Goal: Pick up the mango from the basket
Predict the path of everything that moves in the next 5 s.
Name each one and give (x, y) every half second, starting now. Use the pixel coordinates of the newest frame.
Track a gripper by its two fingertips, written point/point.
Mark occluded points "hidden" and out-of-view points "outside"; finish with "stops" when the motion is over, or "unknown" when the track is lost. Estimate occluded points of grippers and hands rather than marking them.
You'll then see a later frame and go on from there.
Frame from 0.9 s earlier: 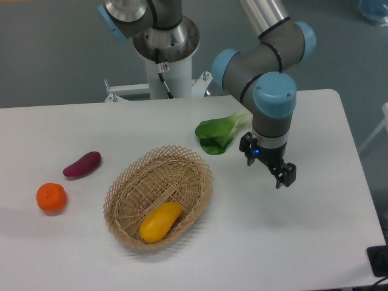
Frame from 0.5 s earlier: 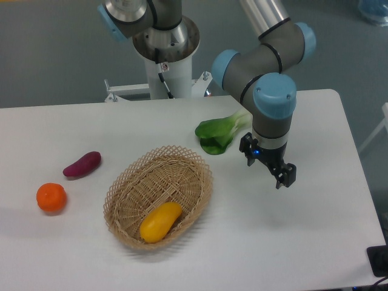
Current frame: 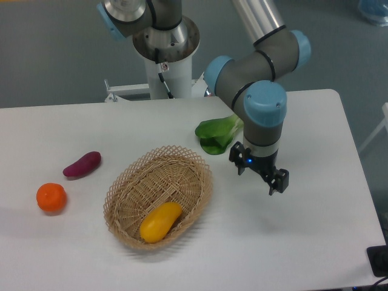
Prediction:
yellow mango: (161, 222) (161, 222) (161, 222) (161, 222) (161, 222) (161, 222) (161, 222) (160, 221) (163, 216) (186, 208) (220, 196)
gripper: (272, 191)/(243, 172) (245, 204)/(218, 184) (214, 211)/(188, 190) (185, 219)/(157, 201) (176, 220)/(147, 204) (174, 224)/(146, 208) (175, 231)/(148, 216) (163, 225)/(156, 221) (166, 221)/(158, 216) (188, 212)/(179, 207) (225, 200)/(216, 195)

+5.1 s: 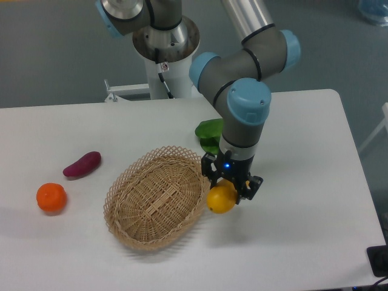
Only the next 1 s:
yellow mango: (227, 193) (256, 184) (274, 176)
gripper: (232, 197)/(223, 192) (259, 188)/(250, 182) (279, 183)/(269, 176)

